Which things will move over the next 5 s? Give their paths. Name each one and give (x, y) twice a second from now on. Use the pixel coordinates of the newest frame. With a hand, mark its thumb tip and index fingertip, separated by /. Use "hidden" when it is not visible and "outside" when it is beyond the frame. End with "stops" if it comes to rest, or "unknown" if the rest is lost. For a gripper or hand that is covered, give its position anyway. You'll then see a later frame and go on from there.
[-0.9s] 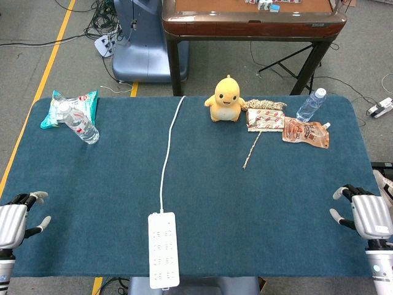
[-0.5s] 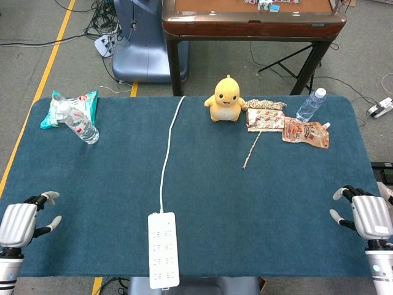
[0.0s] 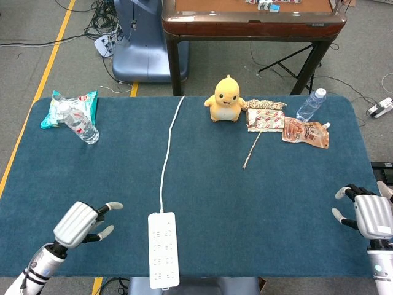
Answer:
left hand: (112, 227)/(122, 206) (134, 230)/(150, 219) (144, 235)/(163, 221) (151, 237)/(170, 222) (149, 238)/(167, 224) (148, 238)/(165, 225) (148, 238)/(165, 225) (148, 237)/(165, 224) (148, 237)/(165, 224) (144, 231)/(160, 219) (116, 213)/(130, 196)

